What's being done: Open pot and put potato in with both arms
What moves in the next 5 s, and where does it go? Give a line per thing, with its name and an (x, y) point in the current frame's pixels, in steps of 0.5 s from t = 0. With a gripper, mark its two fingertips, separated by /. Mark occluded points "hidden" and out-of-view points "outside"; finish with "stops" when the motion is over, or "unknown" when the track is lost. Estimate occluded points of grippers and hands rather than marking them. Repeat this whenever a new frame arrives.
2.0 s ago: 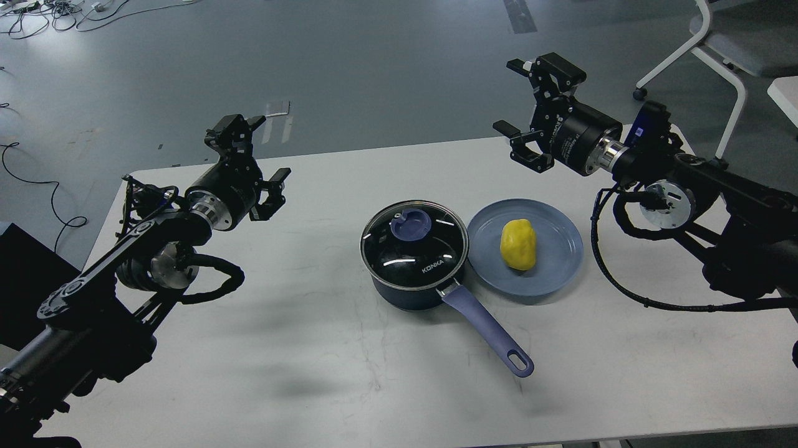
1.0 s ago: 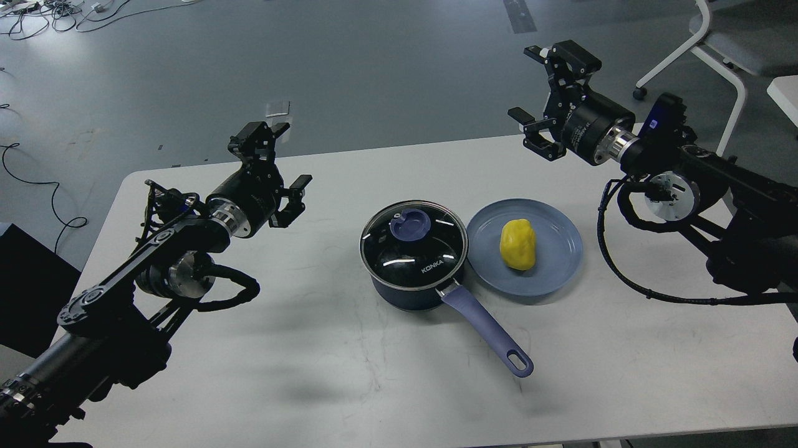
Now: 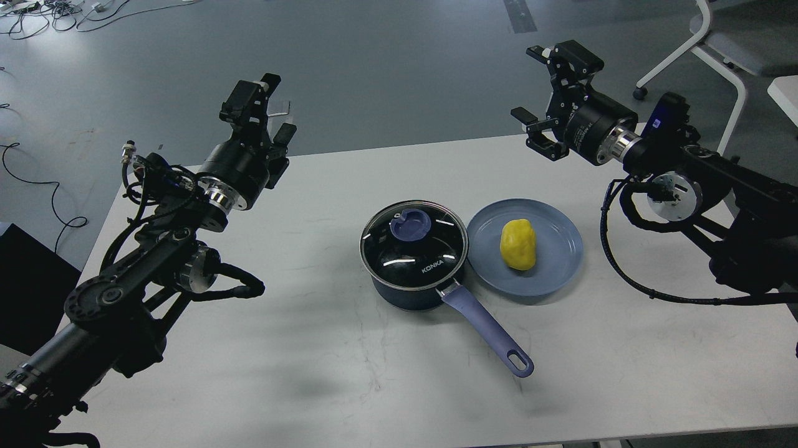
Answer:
glass lid with blue knob: (414, 244) (414, 244) (414, 244) (414, 244) (414, 244) (414, 244) (411, 241) (388, 226) (343, 197) (306, 237) (269, 284)
robot's left gripper: (274, 73)/(292, 119) (338, 89)/(299, 85) (450, 210)/(416, 166) (462, 239)/(430, 198) (444, 241)/(412, 203) (440, 242)/(412, 211) (433, 236)/(414, 215) (431, 234)/(412, 214) (369, 182)/(350, 164) (287, 239)/(270, 224) (280, 272)/(262, 261)
robot's right gripper: (527, 49)/(511, 107) (539, 52)/(523, 109) (554, 60)/(537, 115) (564, 64)/(547, 118) (568, 61)/(551, 115) stops

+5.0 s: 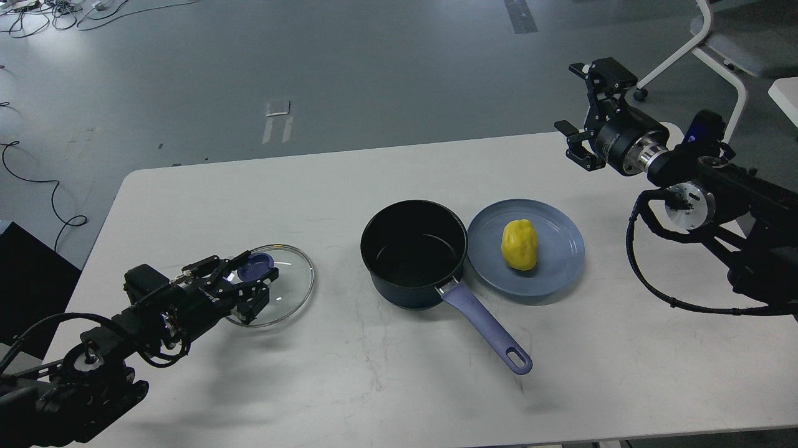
yellow potato: (519, 244) (519, 244) (519, 244) (519, 245) (515, 253) (514, 256) (514, 255) (514, 254) (516, 246) (513, 239) (515, 215)
robot's left gripper: (280, 272)/(262, 261) (284, 255)/(248, 241) (232, 72)/(220, 104) (215, 52)/(224, 103) (219, 70)/(225, 117) (230, 74)/(234, 121) (232, 77)/(236, 122) (228, 79)/(232, 125) (229, 89)/(233, 134) stops
robot's right gripper: (571, 66)/(555, 119) (571, 68)/(555, 121) (505, 127)/(523, 161) (485, 214)/(520, 210) (499, 239)/(535, 228) (504, 246)/(541, 235) (515, 251)/(552, 240) (499, 257)/(535, 245) (490, 260)/(520, 249) (494, 261)/(510, 255) (495, 241)/(506, 237)

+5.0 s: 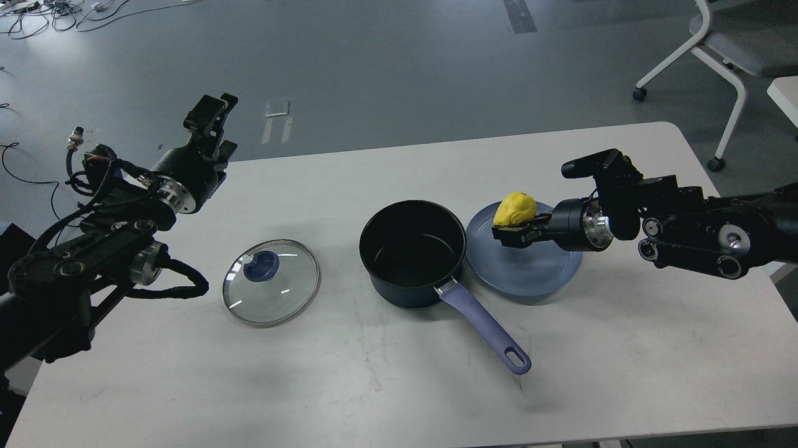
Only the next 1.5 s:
yellow potato: (515, 213) (439, 189) (410, 244) (409, 265)
robot's left gripper: (233, 95)/(235, 138) (231, 92)/(234, 135) (228, 92)/(230, 136) (228, 76)/(243, 125)
robot's right gripper: (497, 234)/(508, 230) (425, 214)/(439, 208) (390, 225)/(428, 210) (406, 51)/(430, 96)

